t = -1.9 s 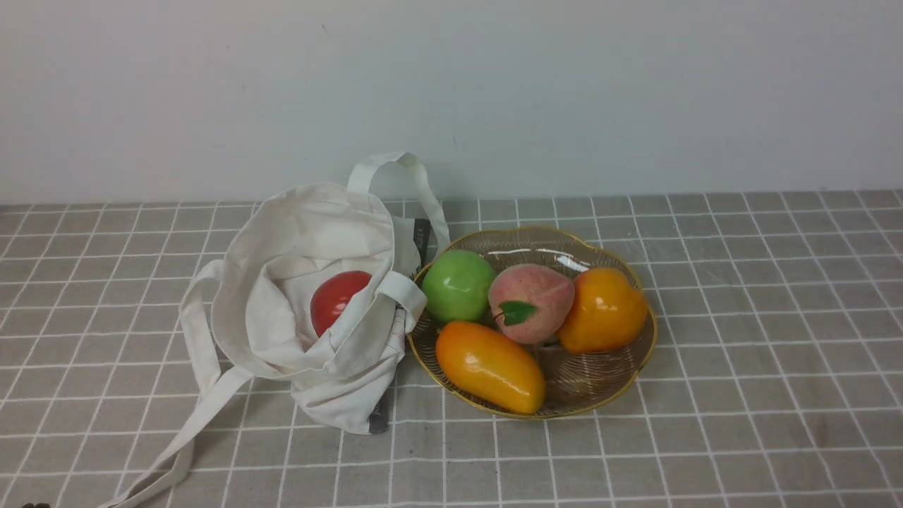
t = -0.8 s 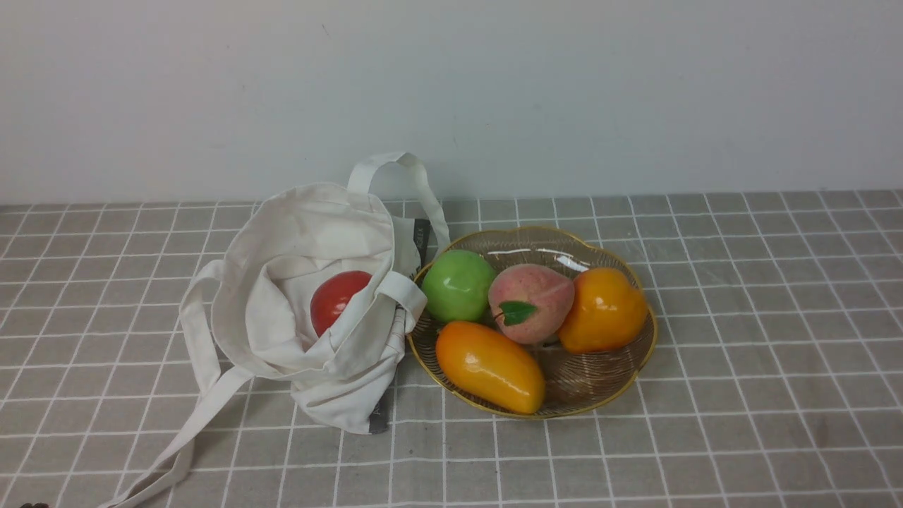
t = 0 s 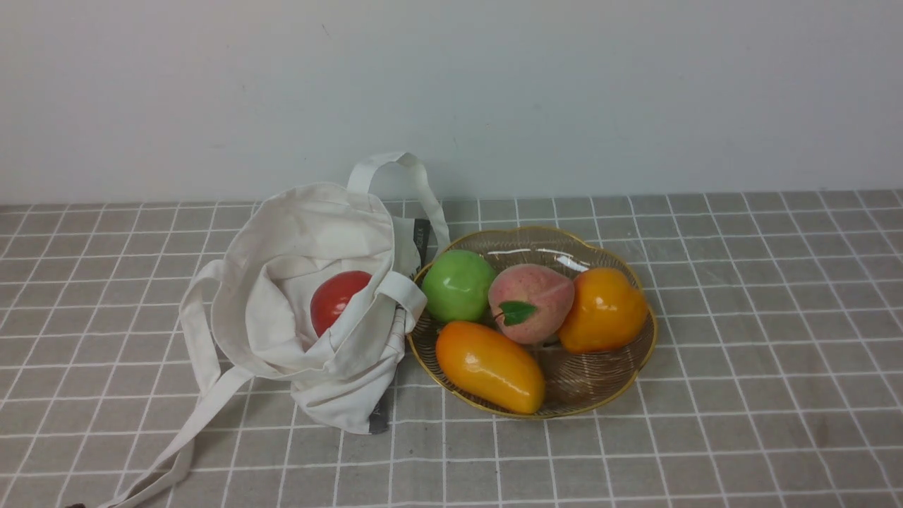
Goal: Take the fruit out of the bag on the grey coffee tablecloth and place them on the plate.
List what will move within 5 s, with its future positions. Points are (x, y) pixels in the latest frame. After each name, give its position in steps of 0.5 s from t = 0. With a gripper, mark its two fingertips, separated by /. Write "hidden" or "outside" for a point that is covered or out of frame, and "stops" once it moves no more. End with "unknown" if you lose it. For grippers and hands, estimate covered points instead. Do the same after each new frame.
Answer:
red apple: (346, 306) (346, 306) (346, 306) (346, 306) (346, 306) (346, 306) (336, 280) (323, 246) (310, 213) (483, 277) (521, 308)
robot's left gripper: outside (118, 483)/(118, 483) (126, 350)/(126, 350) (248, 435)/(248, 435) (286, 289)/(287, 289) (300, 275)/(333, 278) (310, 300)/(376, 295) (314, 298)/(374, 295) (258, 212)/(327, 213) (452, 256)/(518, 255) (533, 286)/(600, 299)

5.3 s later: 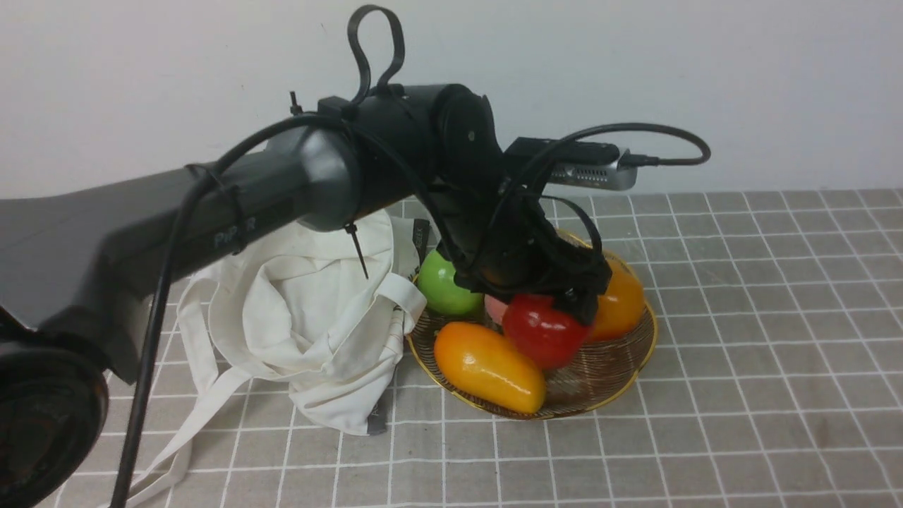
red apple: (545, 327) (542, 331) (540, 336) (544, 332) (557, 336) (578, 357) stops
robot's left gripper: (523, 298)/(586, 314) (525, 286)/(589, 302) (516, 305)/(580, 326) (519, 314)/(581, 333) (532, 284)/(594, 304) (531, 273)/(605, 291) (544, 277)/(609, 308) (559, 303)/(573, 306) (442, 189)/(442, 189) (357, 332)/(357, 332) (312, 435)/(312, 435)

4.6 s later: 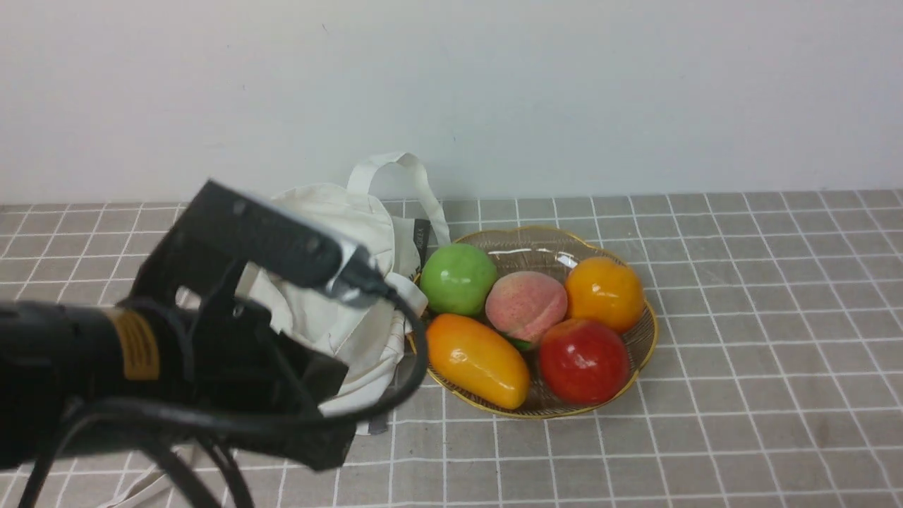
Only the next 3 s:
robot's left gripper: (340, 373)/(340, 373) (311, 436)/(311, 436) (251, 405)/(251, 405) outside outside stops

